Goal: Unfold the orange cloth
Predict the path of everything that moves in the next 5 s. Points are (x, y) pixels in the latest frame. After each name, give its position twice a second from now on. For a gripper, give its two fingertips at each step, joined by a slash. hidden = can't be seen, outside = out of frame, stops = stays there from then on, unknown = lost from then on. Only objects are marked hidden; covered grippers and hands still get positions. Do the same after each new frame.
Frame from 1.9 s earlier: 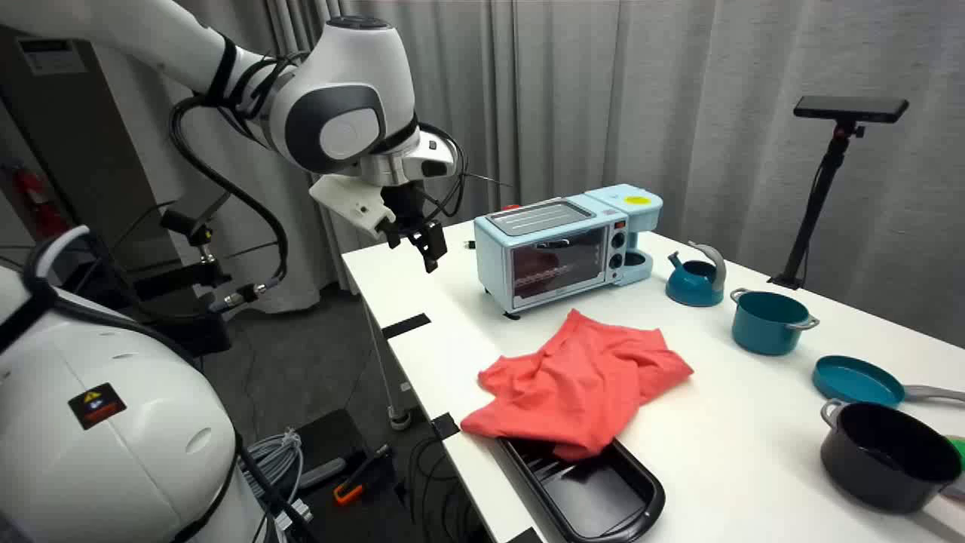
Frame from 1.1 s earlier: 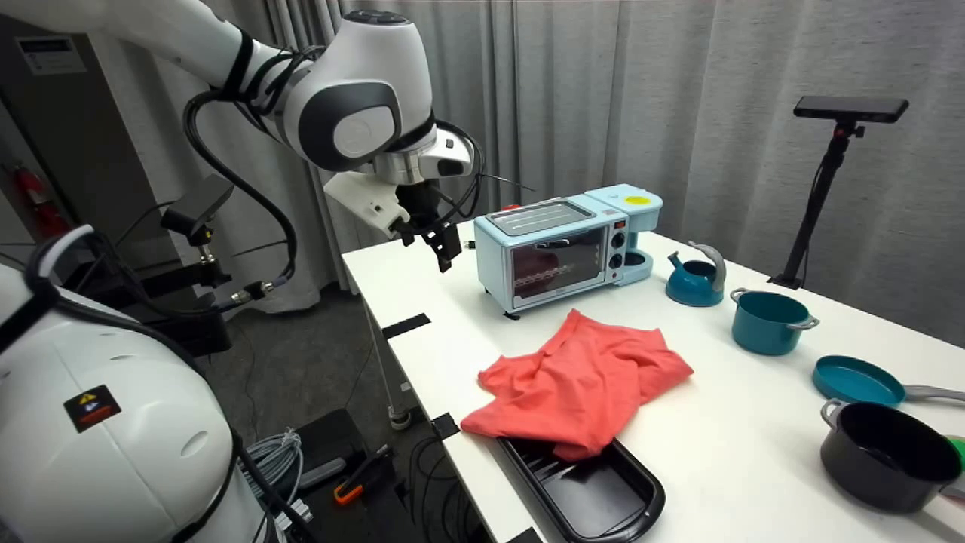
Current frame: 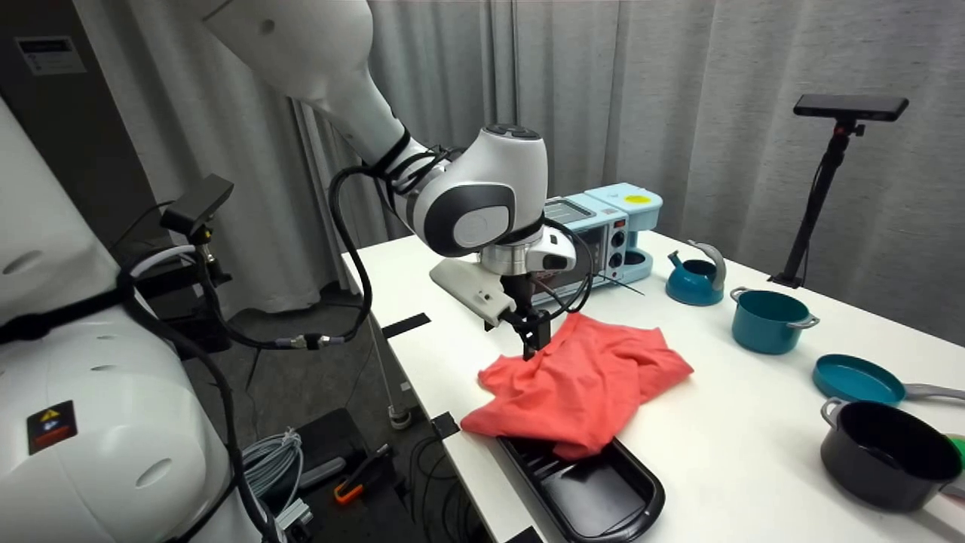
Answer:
orange cloth: (576, 385) (576, 385) (576, 385) (576, 385) (576, 385) (576, 385) (581, 382) (588, 382) (602, 385) (610, 403) (612, 410)
gripper: (527, 356)/(491, 329) (524, 361)/(487, 336) (539, 385)/(496, 366) (541, 394)/(498, 376) (527, 402)/(500, 388) (514, 398)/(511, 396) (523, 386)/(522, 385) (561, 356)/(560, 355) (670, 382)/(668, 380) (720, 483)/(703, 452) (675, 408)/(640, 364)

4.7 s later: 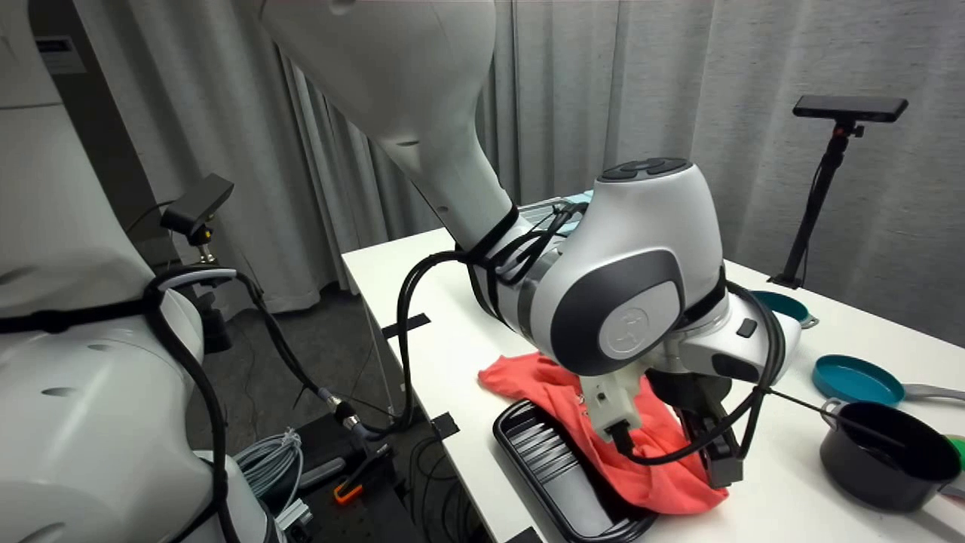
orange cloth: (612, 410) (612, 410) (612, 410) (612, 410) (612, 410) (612, 410) (612, 410) (612, 411) (620, 414) (655, 424) (671, 443)
gripper: (717, 481)/(693, 438) (647, 369)/(612, 333) (619, 326)/(584, 296) (621, 354)/(587, 324) (621, 371)/(588, 341) (606, 375)/(581, 351) (590, 371)/(584, 364) (599, 364)/(599, 364) (663, 362)/(663, 361) (817, 377)/(816, 376) (921, 400)/(889, 378)

